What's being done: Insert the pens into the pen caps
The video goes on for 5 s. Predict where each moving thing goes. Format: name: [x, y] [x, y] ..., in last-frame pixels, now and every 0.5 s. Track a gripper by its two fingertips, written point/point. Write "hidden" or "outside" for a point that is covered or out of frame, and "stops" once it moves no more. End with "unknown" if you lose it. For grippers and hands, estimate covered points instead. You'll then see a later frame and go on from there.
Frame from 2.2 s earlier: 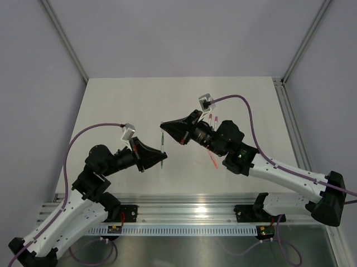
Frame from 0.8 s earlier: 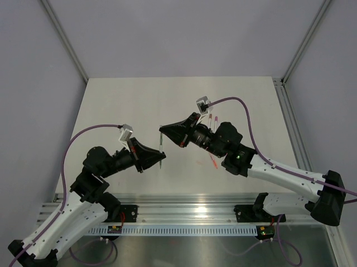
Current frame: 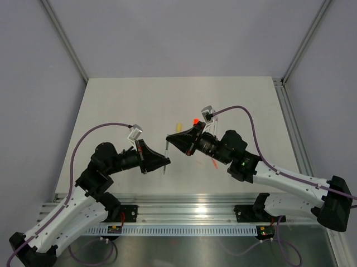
thin green pen: [166, 157] [172, 165] [169, 158] [167, 150] [163, 150] [162, 149] [162, 149] [163, 156] [164, 177] [165, 192] [165, 194]
clear pen cap: [167, 139] [176, 148] [167, 143] [158, 138] [152, 138] [151, 138] [152, 138] [153, 139] hidden hidden hidden
robot's left gripper: [169, 158]/[169, 159] [175, 167]/[175, 167] [179, 168]/[180, 168] [173, 153]/[173, 153] [168, 152]/[168, 152] [170, 151]/[170, 151] [171, 152]/[171, 152] [170, 153]/[172, 156] [166, 168]/[170, 181] [168, 192]/[169, 200] [169, 200]/[169, 202]
robot's right gripper: [167, 138]/[168, 138] [176, 148]/[176, 148] [175, 161]/[175, 161] [179, 163]/[185, 156] [176, 167]/[180, 159] [169, 166]/[172, 161] [168, 161]/[170, 159] [170, 163]/[170, 163] [184, 191]/[184, 191] [181, 200]/[181, 200] [180, 202]/[180, 202]

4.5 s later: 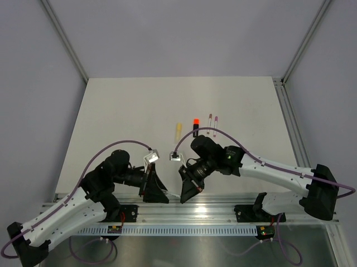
thin green pen: [165, 192] [165, 194] [165, 195] [168, 176] [171, 155] [173, 152] [175, 152] [174, 158] [175, 165] [174, 167] [169, 166]
robot's left gripper: [168, 192]/[169, 200] [169, 200]/[169, 202] [169, 200]/[169, 201] [171, 187]/[171, 188] [173, 158]/[174, 159] [175, 156]/[176, 156] [178, 157]/[178, 158] [179, 162]/[183, 168] [180, 169]/[181, 172] [182, 171]/[183, 172] [179, 171]/[180, 172]
robot's right gripper: [181, 200]/[181, 200] [180, 202]/[180, 202] [179, 200]/[180, 199] [183, 188]/[188, 174] [180, 161]/[190, 154] [176, 148]/[183, 144] [175, 145]/[176, 144] [173, 144]/[173, 144] [172, 159]/[172, 159] [173, 161]/[173, 161] [177, 162]/[184, 156]

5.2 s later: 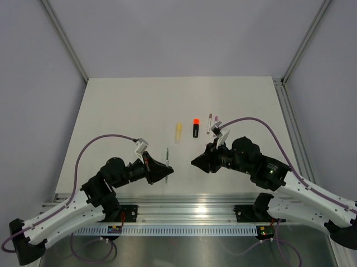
robot's right gripper: [192, 161]/[195, 159] [202, 170]/[205, 169] [215, 155]/[216, 155] [195, 167]/[203, 169] [195, 165]/[203, 168] [194, 162]/[203, 165] [196, 160]/[204, 162] [198, 158]/[202, 158] [196, 158]/[197, 158] stops

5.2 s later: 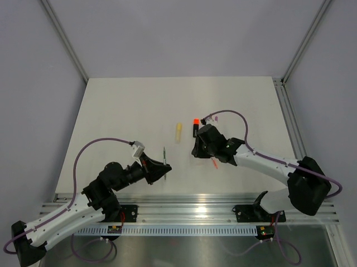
robot's right gripper: [193, 153]/[196, 153] [195, 166]/[205, 168] [192, 161]/[201, 163] [193, 157]/[201, 158] [191, 152]/[202, 153] [197, 143]/[198, 143] [194, 134]/[194, 134] [191, 134]/[191, 134] [191, 135]/[191, 135] [192, 136]/[192, 136] [193, 139]/[193, 139]

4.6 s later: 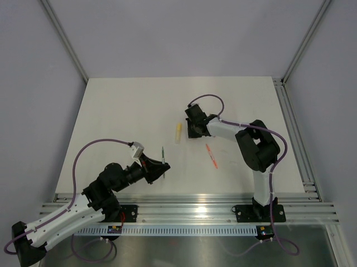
thin green pen: [163, 162] [163, 162] [163, 162] [163, 162] [163, 162] [163, 162] [163, 162] [162, 162] [163, 163] [170, 161] [176, 153]
robot's left gripper: [169, 164]/[169, 165] [169, 164]/[169, 165] [169, 164]/[169, 165] [168, 164]/[169, 165] [168, 165]/[169, 165] [168, 165]/[169, 165] [168, 164]/[169, 165] [166, 164]/[167, 165] [168, 165]/[169, 166] [174, 164]/[175, 165] [181, 155]/[182, 156]
robot's right gripper: [192, 136]/[192, 136] [193, 140]/[193, 140] [196, 140]/[196, 140] [196, 145]/[203, 145] [198, 146]/[205, 147] [198, 142]/[204, 142] [200, 142]/[202, 142] [202, 145]/[204, 145] [202, 144]/[202, 144] [192, 138]/[192, 138] [189, 127]/[189, 127]

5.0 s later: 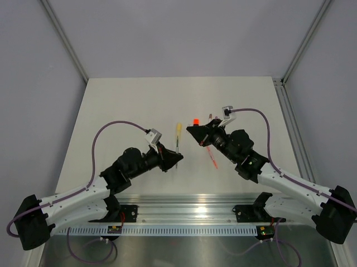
thin green pen: [177, 152] [178, 153] [179, 154] [179, 154] [179, 154] [180, 154] [179, 155] [182, 159] [183, 164] [181, 171] [177, 173]
translucent pinkish pen cap: [189, 128] [182, 132] [180, 131] [181, 130] [182, 131] [181, 133] [181, 138] [183, 144] [185, 148] [185, 156] [182, 158]
robot's left gripper: [181, 155]/[183, 155] [182, 155]/[183, 156] [183, 156]/[184, 157] [183, 157]/[184, 157] [184, 157]/[185, 158] [184, 157]/[185, 158] [183, 157]/[184, 158] [185, 161]/[186, 162] [187, 166]/[188, 167] [184, 173]/[185, 174] [181, 174]/[182, 174]
robot's right gripper: [189, 127]/[189, 127] [183, 131]/[183, 131] [181, 130]/[181, 130] [182, 129]/[182, 129] [182, 130]/[182, 130] [182, 132]/[182, 132] [181, 137]/[181, 137] [184, 143]/[184, 143] [185, 148]/[185, 148] [184, 157]/[184, 157] [181, 161]/[181, 161]

